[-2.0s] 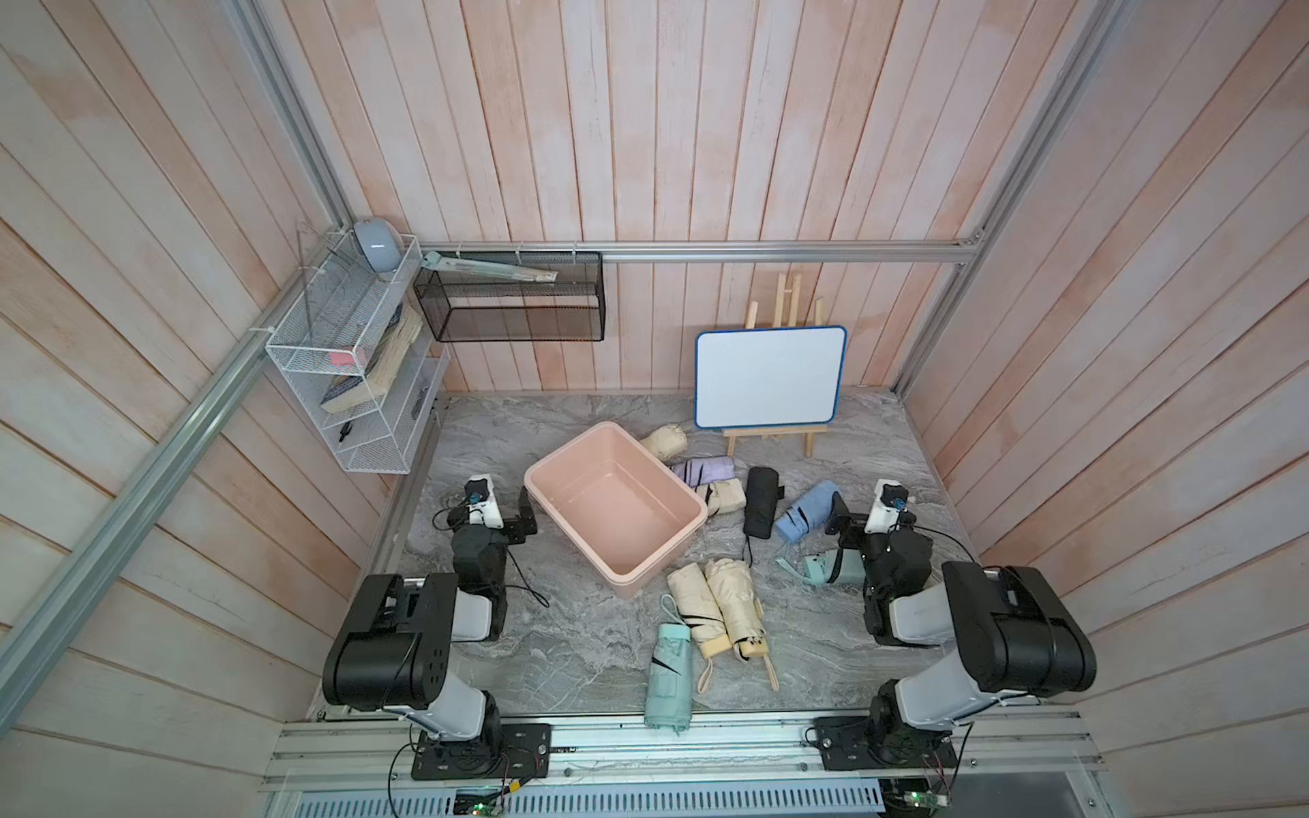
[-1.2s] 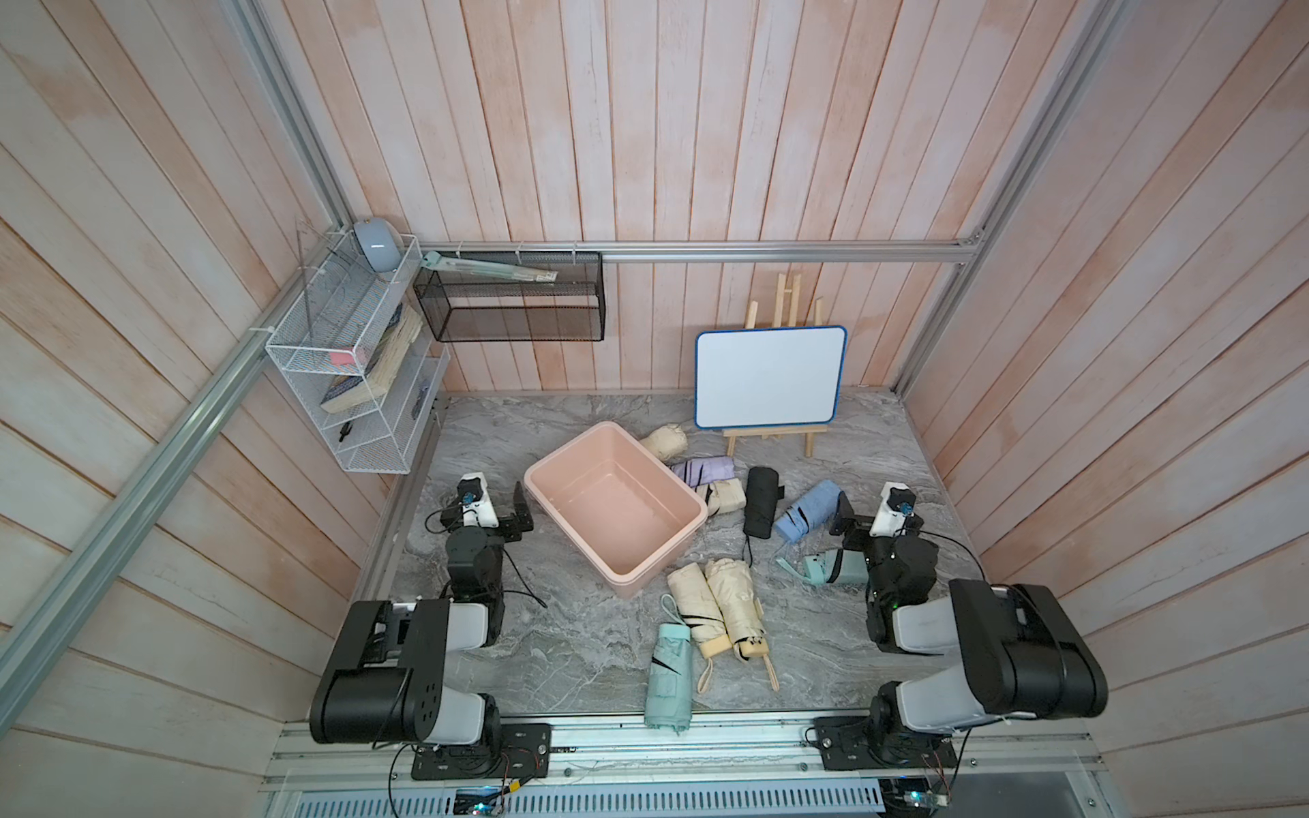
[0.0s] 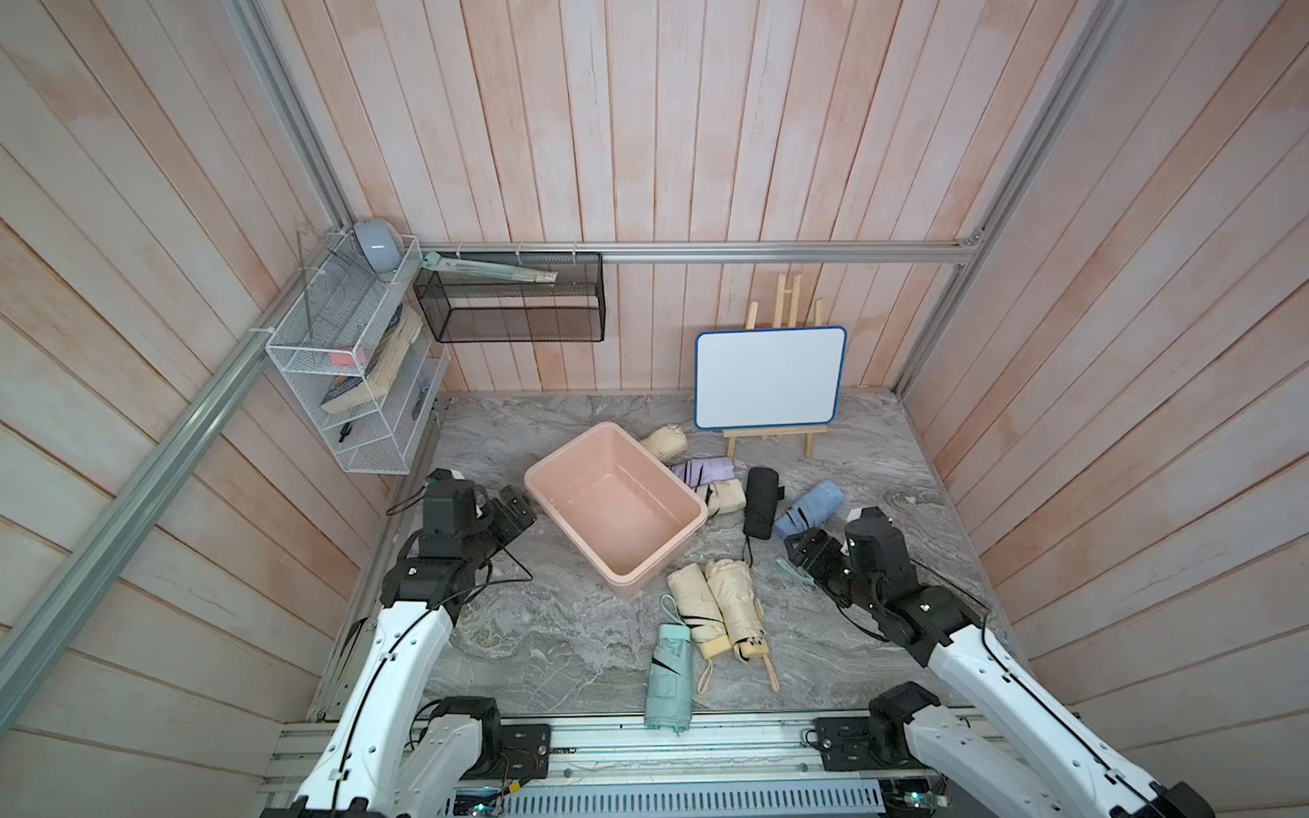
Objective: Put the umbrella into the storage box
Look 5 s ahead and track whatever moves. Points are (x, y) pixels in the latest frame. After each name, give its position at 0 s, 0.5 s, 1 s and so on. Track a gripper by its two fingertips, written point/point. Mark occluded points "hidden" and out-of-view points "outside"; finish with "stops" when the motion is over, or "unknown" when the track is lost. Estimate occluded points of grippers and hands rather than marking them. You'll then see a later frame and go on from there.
mint green folded umbrella: (669, 675) (669, 675) (669, 675) (669, 675) (668, 675) (663, 674) (665, 661) (667, 589) (617, 483) (594, 447) (591, 443)
robot's left gripper: (488, 532)/(528, 499) (572, 577)/(626, 559) (636, 653)/(697, 654) (643, 674)/(701, 678) (643, 679)/(698, 682) (647, 678)/(682, 682) (657, 670)/(687, 675) (656, 590)/(687, 592) (593, 470)/(622, 462) (583, 462)/(609, 453) (583, 454)/(609, 444)
robot's right gripper: (788, 539)/(816, 566) (795, 542)/(830, 572) (802, 554)/(841, 584) (810, 563)/(846, 596) (814, 563)/(848, 597) (816, 566)/(849, 601) (816, 567)/(847, 603) (784, 543)/(809, 574) (691, 520)/(707, 547) (674, 520)/(688, 544) (667, 525)/(677, 537)

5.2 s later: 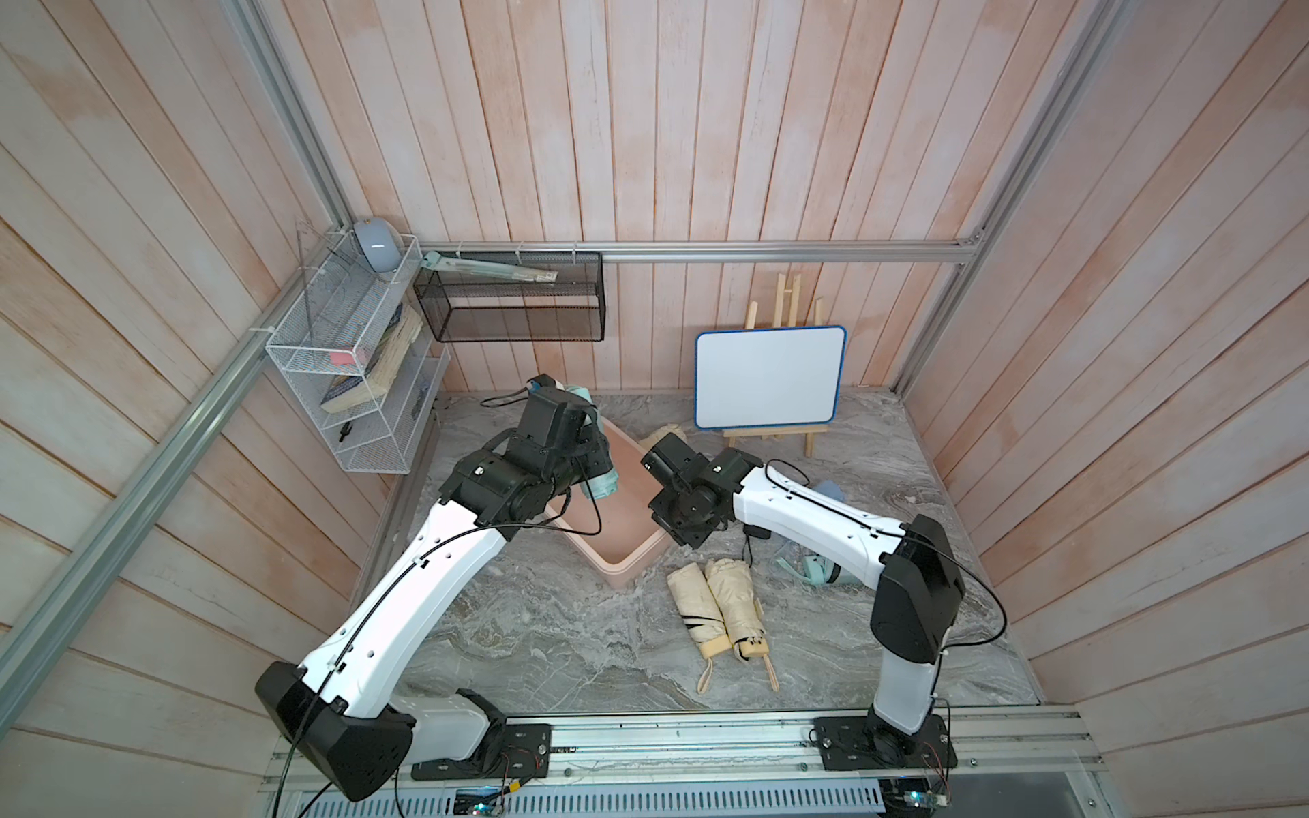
mint green folded umbrella: (589, 442) (571, 444) (565, 454) (569, 476) (609, 494) (636, 513) (643, 526) stops
pink storage box: (609, 499) (603, 505) (597, 517) stops
robot's left gripper: (578, 451)/(604, 442) (549, 451)/(575, 442) (555, 461)/(582, 455) (557, 488)/(584, 483) (598, 495)/(623, 493) (627, 527)/(651, 528) (633, 543)/(655, 544) (630, 541)/(665, 541) (619, 507)/(665, 506) (594, 503)/(637, 491) (590, 500)/(631, 488)
robot's right gripper: (663, 523)/(672, 532) (681, 518)/(689, 523) (678, 502)/(686, 505) (665, 504)/(677, 507) (681, 462)/(710, 477) (752, 453)/(778, 478) (762, 452)/(787, 479) (770, 457)/(798, 485) (736, 523)/(776, 531) (734, 599)/(774, 605) (723, 604)/(760, 609)

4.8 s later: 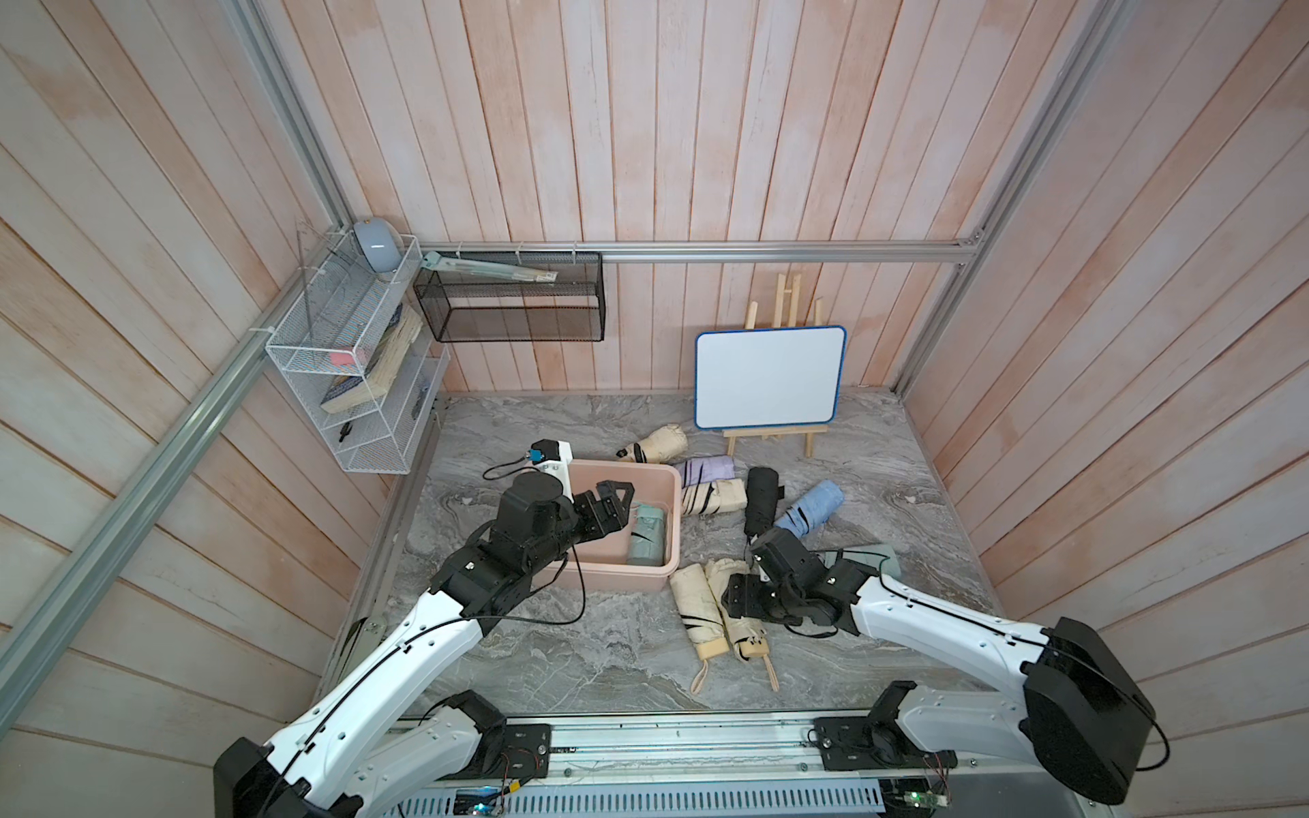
cream folded umbrella: (738, 609) (743, 611) (748, 613) (744, 589) (739, 558) (731, 533) (716, 528) (712, 521) (671, 489) (658, 471) (652, 468)
robot's left gripper: (590, 500)/(631, 488) (592, 499)/(633, 488) (599, 491)/(638, 479) (618, 480)/(655, 466) (672, 501)/(714, 491) (683, 507)/(725, 497) (696, 506)/(725, 497) (697, 495)/(708, 491) (650, 476)/(656, 467) (639, 461)/(639, 450) (635, 465)/(633, 454)
robot's right gripper: (723, 600)/(762, 606) (720, 607)/(754, 612) (733, 611)/(756, 616) (744, 599)/(766, 606) (741, 546)/(762, 549) (718, 535)/(738, 532) (698, 529)/(719, 524) (687, 522)/(724, 514) (708, 490)/(737, 506) (683, 470)/(691, 501) (674, 463)/(676, 486)

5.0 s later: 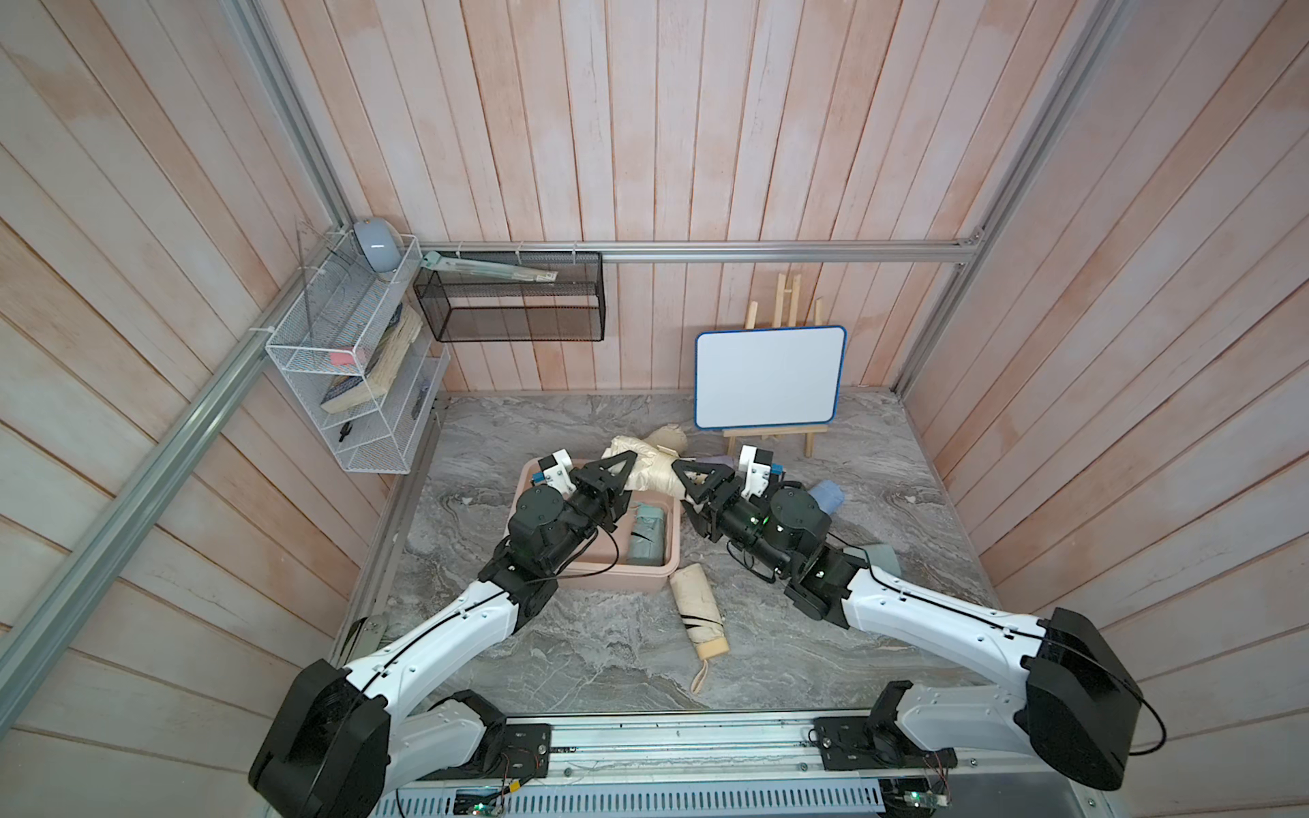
cream folded umbrella: (652, 468) (653, 469) (658, 472) (656, 474) (648, 503) (641, 512) (637, 515) (633, 514) (626, 512) (613, 506) (601, 512)
robot's left gripper: (635, 465)/(633, 454) (630, 479)/(626, 451) (604, 509)/(616, 470) (585, 458)/(636, 481) (621, 472)/(654, 527) (631, 473)/(659, 532) (642, 485)/(662, 535) (647, 498)/(659, 527) (637, 504)/(649, 526) (601, 483)/(621, 494) (595, 502)/(616, 507)
robot's right gripper: (674, 463)/(676, 486) (670, 468)/(671, 482) (678, 472)/(684, 485) (675, 465)/(686, 474) (667, 492)/(680, 495) (658, 503)/(670, 503) (655, 506)/(664, 506) (654, 507)/(663, 508) (684, 476)/(702, 486) (760, 465)/(776, 490) (768, 467)/(785, 493)

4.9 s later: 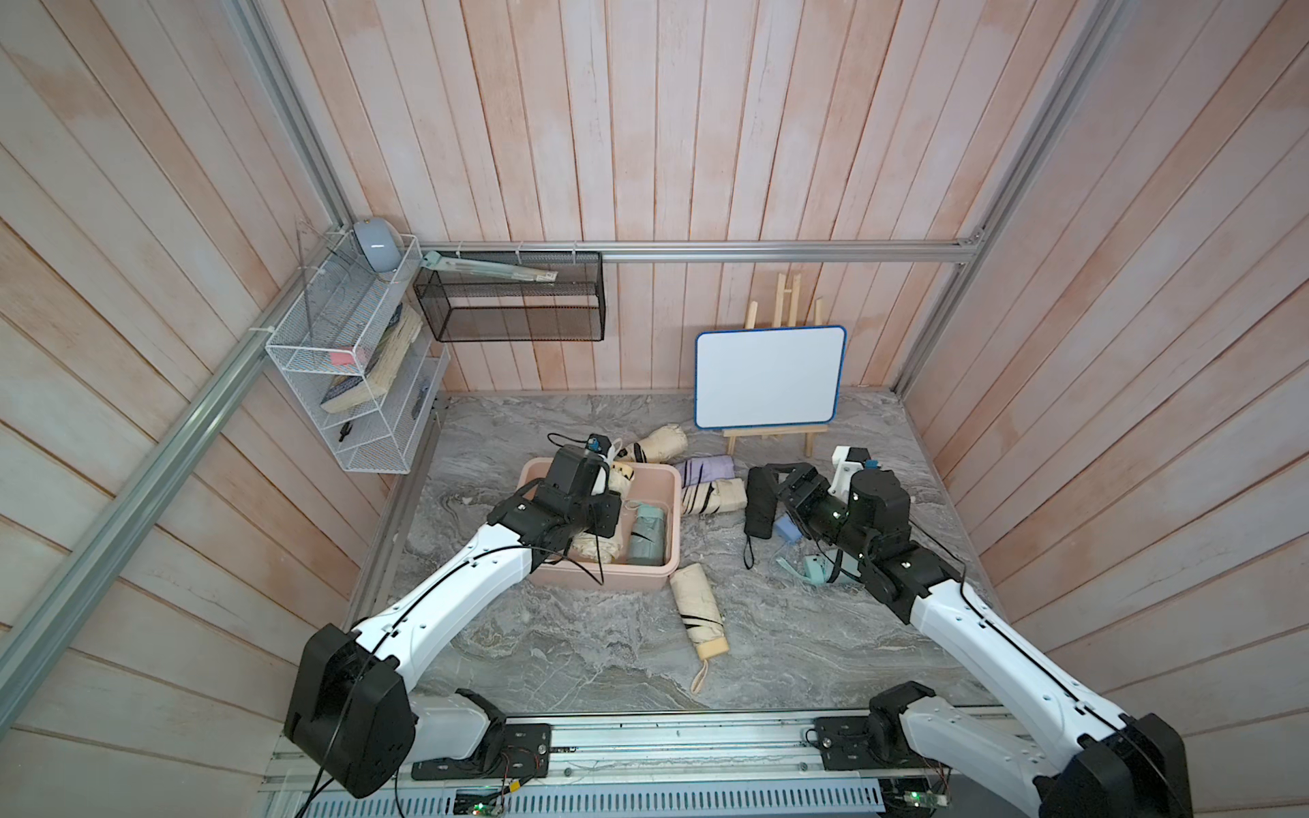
robot's left gripper: (598, 500)/(619, 505) (599, 523)/(618, 527) (605, 529)/(624, 533) (597, 521)/(635, 526) (587, 500)/(632, 502) (580, 492)/(625, 489) (576, 485)/(622, 482) (615, 470)/(662, 488) (727, 543)/(759, 592) (735, 562)/(761, 610) (730, 558)/(754, 603)
robot's right gripper: (766, 467)/(783, 494) (769, 471)/(787, 499) (767, 481)/(787, 508) (746, 508)/(776, 532) (704, 572)/(743, 582) (687, 629)/(731, 628) (714, 632)/(760, 638) (747, 573)/(790, 592) (822, 529)/(860, 560) (874, 527)/(915, 561) (876, 531)/(917, 565)

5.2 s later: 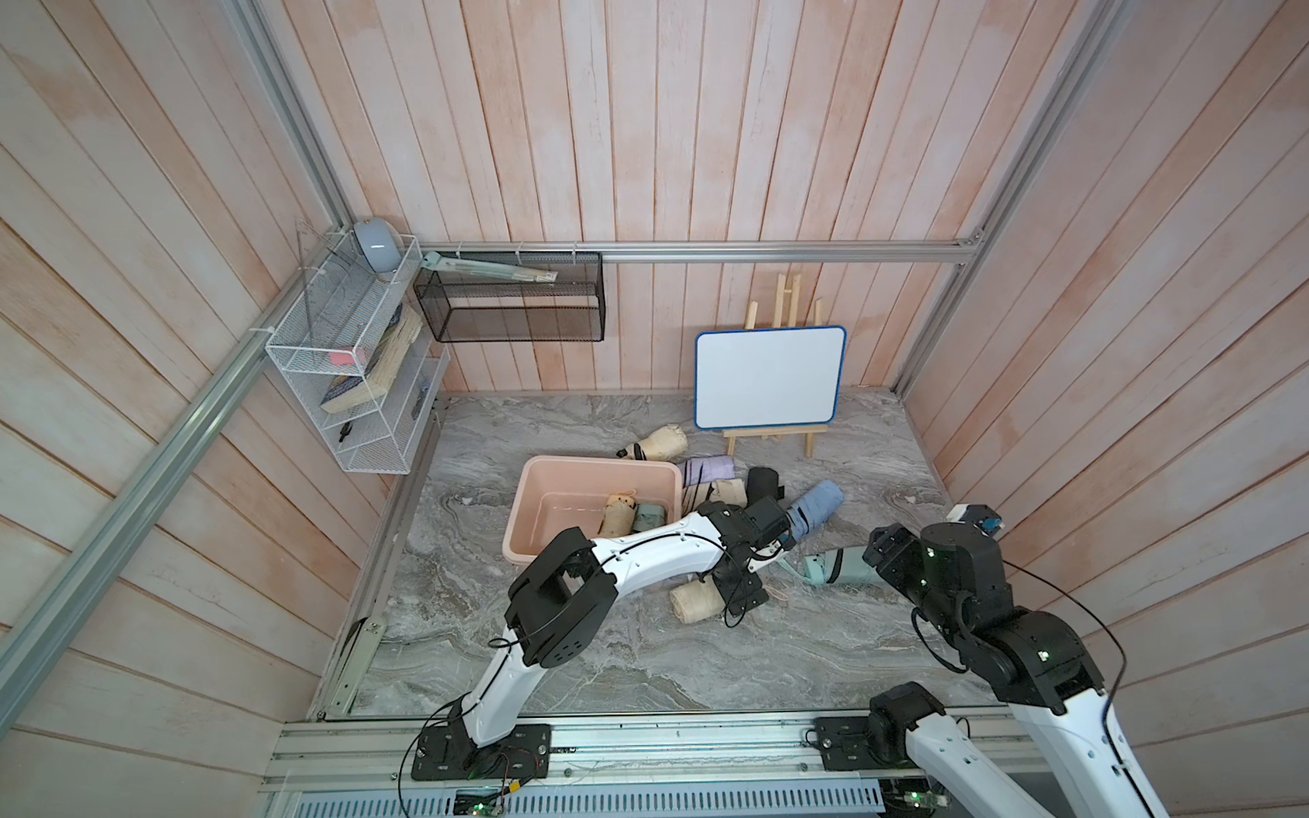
beige folded umbrella with black stripes: (714, 593) (714, 593) (713, 594) (714, 588) (678, 562) (615, 526) (577, 508) (579, 514) (580, 520) stops
robot's left gripper: (722, 561)/(747, 606) (716, 569)/(737, 611) (717, 582)/(730, 607) (719, 584)/(733, 608) (674, 526)/(696, 542) (577, 496)/(600, 501) (572, 496)/(593, 499) (578, 522)/(598, 525) (571, 521)/(608, 525) (564, 475)/(604, 474) (557, 458)/(598, 457)
robot's right gripper: (875, 531)/(916, 564) (871, 526)/(912, 559) (868, 524)/(909, 556) (861, 535)/(900, 566) (840, 532)/(877, 562) (817, 520)/(851, 547) (803, 510)/(836, 537) (789, 496)/(823, 521) (784, 487)/(819, 510) (774, 479)/(813, 489) (816, 544)/(851, 516)

